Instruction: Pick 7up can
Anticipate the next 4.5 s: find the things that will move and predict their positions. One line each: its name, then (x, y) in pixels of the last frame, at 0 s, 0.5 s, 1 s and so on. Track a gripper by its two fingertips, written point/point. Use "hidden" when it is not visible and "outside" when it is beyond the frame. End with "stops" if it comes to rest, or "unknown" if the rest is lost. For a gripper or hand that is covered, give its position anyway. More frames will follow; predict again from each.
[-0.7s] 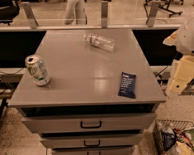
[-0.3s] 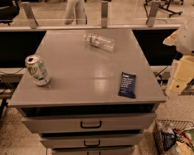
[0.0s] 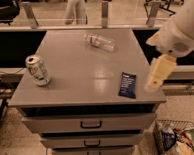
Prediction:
silver and green 7up can: (38, 70) (38, 70) (38, 70) (38, 70) (38, 70) (38, 70) (38, 70) (37, 71) (39, 68) (44, 58)
robot gripper: (149, 89)/(147, 42) (107, 79)/(111, 38) (84, 75)/(92, 37) (71, 75)/(81, 38) (56, 76)/(67, 41) (39, 80)/(51, 45) (30, 82)/(41, 51) (26, 82)/(36, 59) (28, 74)/(37, 58) (34, 62)/(42, 49)

